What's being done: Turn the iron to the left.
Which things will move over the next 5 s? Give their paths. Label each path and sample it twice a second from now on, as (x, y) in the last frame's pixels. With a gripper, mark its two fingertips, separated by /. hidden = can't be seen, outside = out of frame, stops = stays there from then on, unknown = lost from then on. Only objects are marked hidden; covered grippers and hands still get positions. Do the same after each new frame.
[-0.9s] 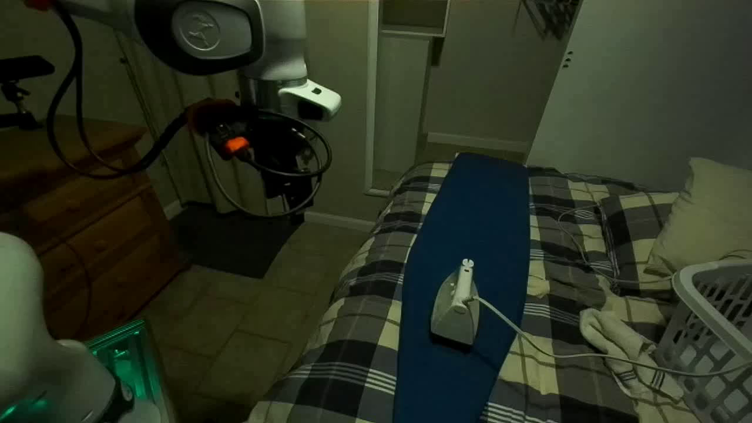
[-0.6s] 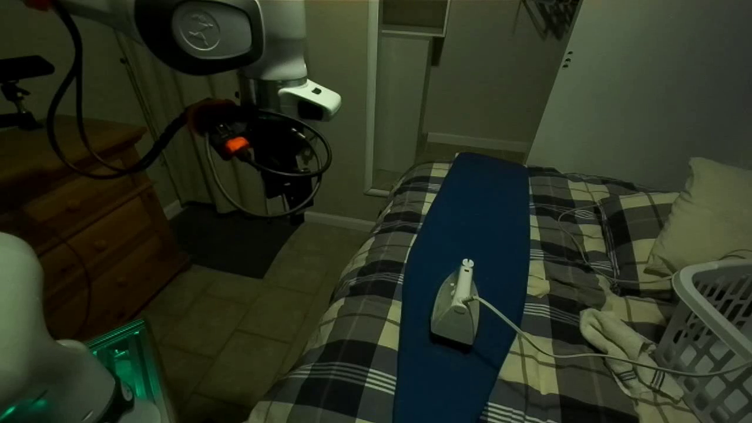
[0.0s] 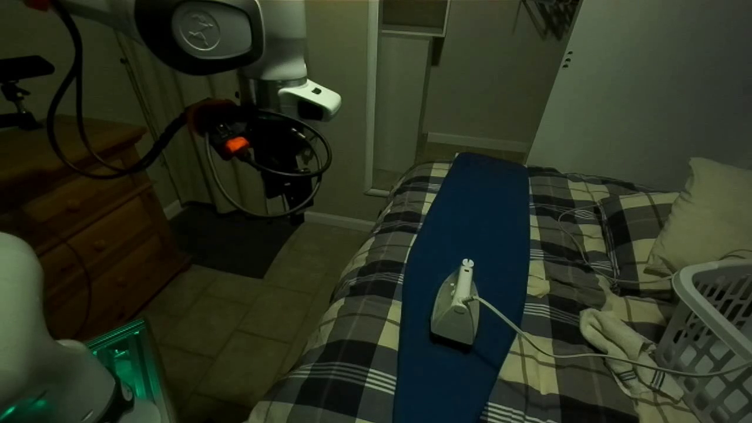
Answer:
gripper: (299, 223)/(276, 199) (299, 223)/(276, 199) (299, 224)/(277, 199) (370, 264)/(341, 237) (402, 245)/(368, 228) (402, 244)/(368, 227) (437, 289)/(398, 267) (490, 289)/(445, 270) (492, 286)/(447, 268) (492, 261)/(451, 243) (481, 269)/(443, 254)

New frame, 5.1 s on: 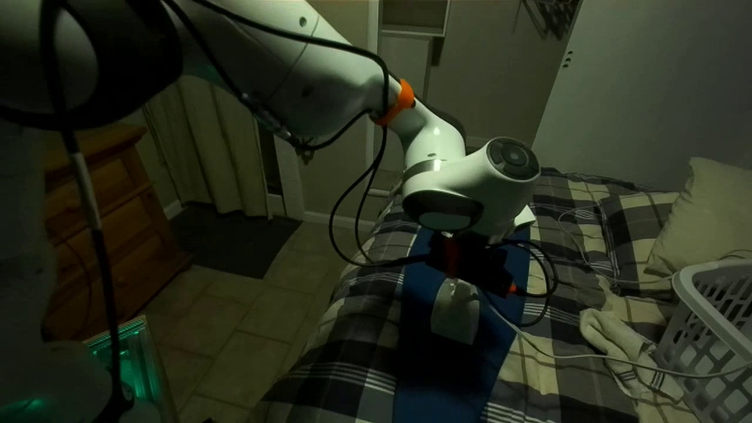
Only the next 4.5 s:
white and gray iron: (456, 305) (456, 305) (456, 305) (459, 305) (466, 301) (464, 291) (457, 288) (457, 297) (461, 302) (462, 303)
gripper: (479, 273)/(441, 258) (479, 283)/(441, 273) (473, 283)/(448, 277) (470, 287)/(456, 284) (479, 283)/(465, 284) (469, 268)/(457, 273) (460, 266)/(452, 274) (461, 273)/(457, 283) (470, 283)/(466, 295) (492, 272)/(477, 296)

